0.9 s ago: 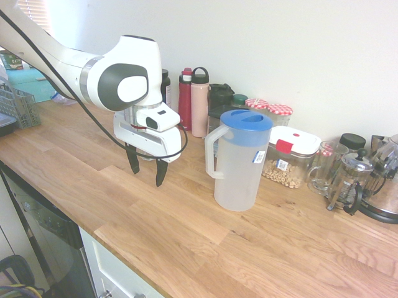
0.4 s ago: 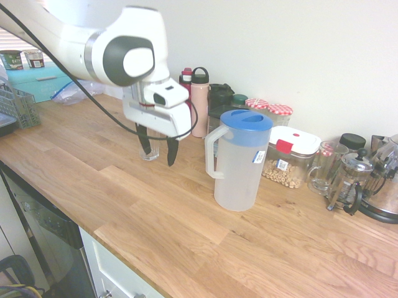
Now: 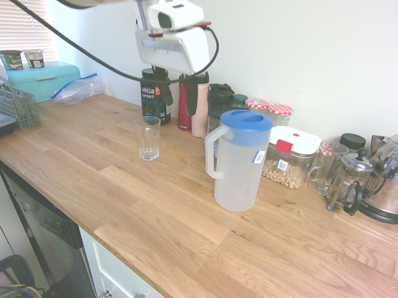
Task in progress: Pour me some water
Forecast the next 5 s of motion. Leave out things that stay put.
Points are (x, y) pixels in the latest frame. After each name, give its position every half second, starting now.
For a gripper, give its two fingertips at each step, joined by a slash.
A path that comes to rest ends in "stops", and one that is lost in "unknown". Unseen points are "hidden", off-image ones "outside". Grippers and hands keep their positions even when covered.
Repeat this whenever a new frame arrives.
translucent pitcher with blue lid: (239, 160) (239, 160) (239, 160) (239, 160) (239, 160) (239, 159) (237, 148) (213, 101) (176, 92) (157, 100) (170, 112)
gripper: (192, 110)/(171, 101) (213, 120)/(192, 107) (224, 150)/(203, 134) (225, 150)/(204, 135) (223, 144)/(210, 136) (220, 143)/(214, 139) (222, 134)/(220, 133) (193, 82)/(190, 81) (160, 76)/(157, 76) (158, 76)/(155, 77) (168, 81)/(166, 82)

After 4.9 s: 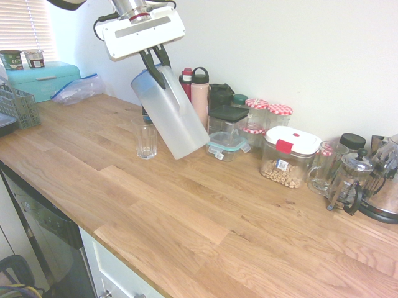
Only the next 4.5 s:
translucent pitcher with blue lid: (170, 112) (170, 116) (171, 116) (175, 110) (180, 104) (195, 107) (212, 118) (236, 125) (238, 137) (234, 147)
gripper: (168, 80)/(166, 82) (168, 83)/(166, 84) (168, 88)/(166, 90) (168, 86)/(166, 87) (183, 72)/(181, 74) (199, 80)/(196, 81) (210, 106)/(207, 106) (227, 117)/(224, 117) (222, 134)/(220, 133) (220, 141)/(217, 140)

